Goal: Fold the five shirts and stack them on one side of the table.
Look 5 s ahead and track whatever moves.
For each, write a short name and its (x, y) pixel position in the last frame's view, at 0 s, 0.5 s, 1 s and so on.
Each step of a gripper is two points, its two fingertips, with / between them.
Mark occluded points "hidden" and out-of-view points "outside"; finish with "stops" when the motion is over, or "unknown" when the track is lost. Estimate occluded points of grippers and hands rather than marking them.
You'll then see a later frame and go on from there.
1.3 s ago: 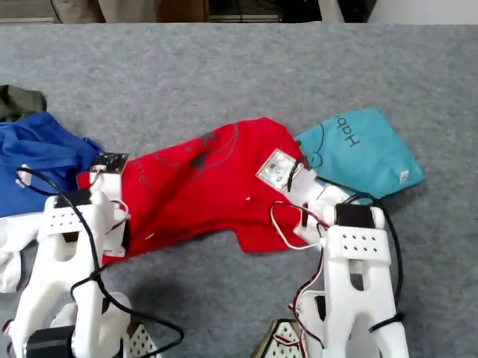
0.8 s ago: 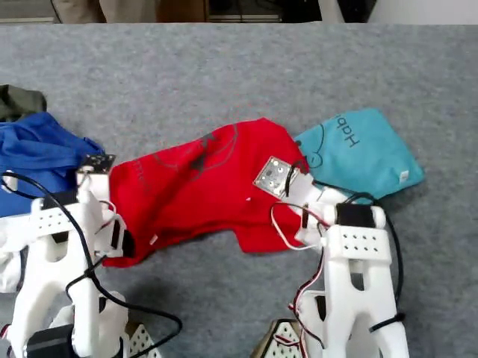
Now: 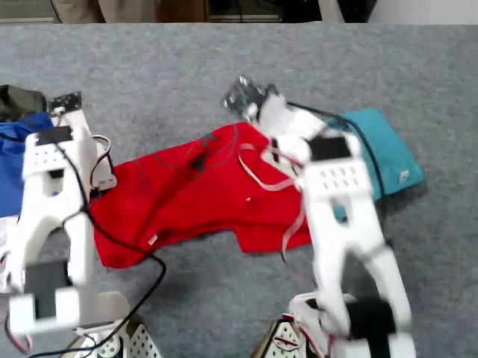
left gripper: (105, 189)/(94, 196) (105, 183)/(95, 189) (106, 176)/(95, 182) (103, 177)/(93, 183) (94, 190)/(85, 197) (92, 192)/(84, 199) (92, 193)/(84, 200) stops
right gripper: (270, 163)/(287, 151) (262, 155)/(278, 144) (254, 148)/(269, 137) (245, 148)/(258, 138) (242, 177)/(256, 167) (249, 204)/(263, 195) (253, 216)/(266, 207) (248, 225)/(261, 217) (246, 244)/(258, 235) (243, 240)/(255, 231) (246, 244)/(258, 235)

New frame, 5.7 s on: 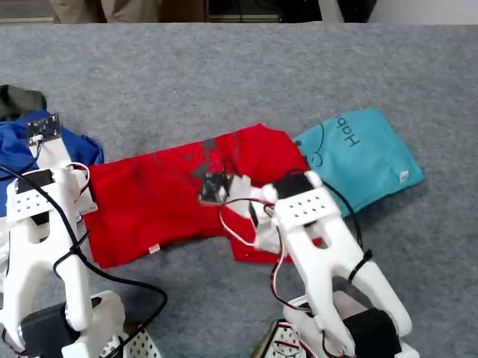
right gripper: (265, 250)/(275, 239) (274, 266)/(280, 253) (277, 260)/(282, 250) (274, 232)/(279, 222) (268, 193)/(273, 184) (260, 148)/(266, 138) (271, 214)/(277, 200) (275, 261)/(281, 243) (272, 263)/(278, 245) (269, 261)/(275, 246) (267, 269)/(273, 256)

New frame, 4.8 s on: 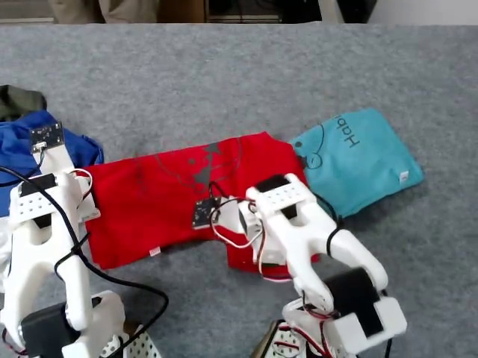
red shirt: (203, 199) (203, 199) (203, 200) (201, 199) (196, 195) stops
left gripper: (96, 205)/(87, 212) (96, 205)/(88, 212) (96, 204)/(88, 211) (96, 204)/(87, 210) (96, 204)/(87, 211) (96, 204)/(87, 211) (96, 206)/(88, 212) (96, 205)/(88, 212) (94, 200)/(86, 207) (93, 198)/(85, 205) (79, 194)/(72, 222)
right gripper: (267, 264)/(273, 250) (267, 277)/(272, 266) (264, 261)/(269, 252) (258, 236)/(264, 228) (252, 190)/(258, 182) (256, 190)/(262, 179) (260, 198)/(266, 184) (265, 176)/(272, 164) (273, 176)/(279, 165) (265, 154)/(273, 143) (215, 195)/(224, 186)

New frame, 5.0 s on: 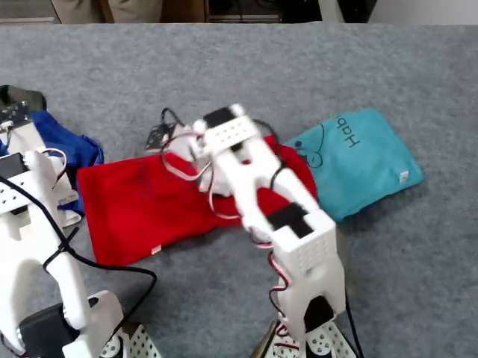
red shirt: (194, 192) (194, 193) (194, 194) (194, 194) (194, 194) (190, 196) (193, 196) (210, 191) (232, 186) (240, 184) (240, 186)
left gripper: (79, 194)/(72, 222) (86, 197)/(73, 222) (93, 199)/(74, 222) (103, 220)/(81, 234) (110, 229)/(87, 242) (102, 230)/(88, 238) (110, 213)/(102, 217) (157, 179)/(148, 181) (237, 179)/(228, 179) (281, 182)/(271, 180) (280, 184)/(266, 182)
right gripper: (215, 195)/(224, 186) (259, 166)/(269, 158) (302, 136)/(314, 129) (326, 121)/(338, 117) (329, 119)/(342, 115) (341, 119)/(354, 116) (370, 120)/(383, 118) (414, 123)/(426, 125) (432, 135)/(443, 140) (432, 135)/(443, 140) (418, 138)/(430, 141)

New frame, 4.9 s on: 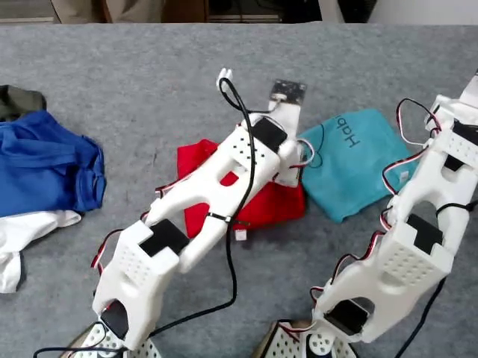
left gripper: (291, 185)/(276, 183) (237, 178)/(222, 181) (183, 172)/(168, 179) (128, 165)/(114, 177) (128, 163)/(114, 177) (128, 163)/(114, 177) (128, 163)/(114, 177) (128, 163)/(114, 177) (128, 163)/(114, 177) (167, 166)/(155, 175) (197, 170)/(186, 175)
right gripper: (432, 133)/(443, 138) (365, 154)/(376, 154) (299, 174)/(310, 170) (232, 195)/(243, 186) (258, 148)/(269, 139) (261, 122)/(272, 115) (249, 142)/(260, 134) (262, 133)/(271, 126) (274, 123)/(282, 117) (283, 157)/(294, 150) (288, 195)/(299, 186)

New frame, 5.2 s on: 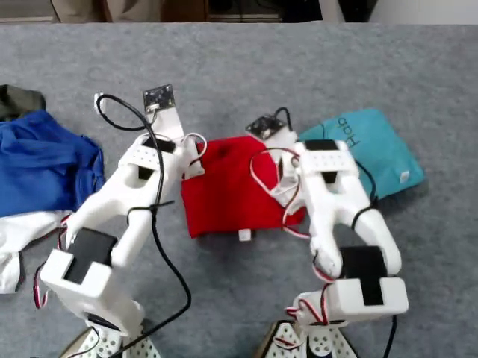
left gripper: (198, 172)/(187, 176) (190, 161)/(180, 166) (194, 157)/(179, 161) (197, 186)/(184, 190) (197, 199)/(184, 201) (190, 193)/(172, 195) (164, 195)/(135, 199) (131, 216)/(105, 221) (128, 213)/(103, 221) stops
right gripper: (287, 207)/(298, 198) (302, 205)/(312, 196) (308, 173)/(320, 162) (295, 165)/(307, 153) (289, 148)/(300, 137) (302, 142)/(314, 133) (327, 208)/(345, 200) (310, 242)/(335, 236) (278, 216)/(311, 216) (268, 203)/(303, 210) (266, 199)/(296, 208)

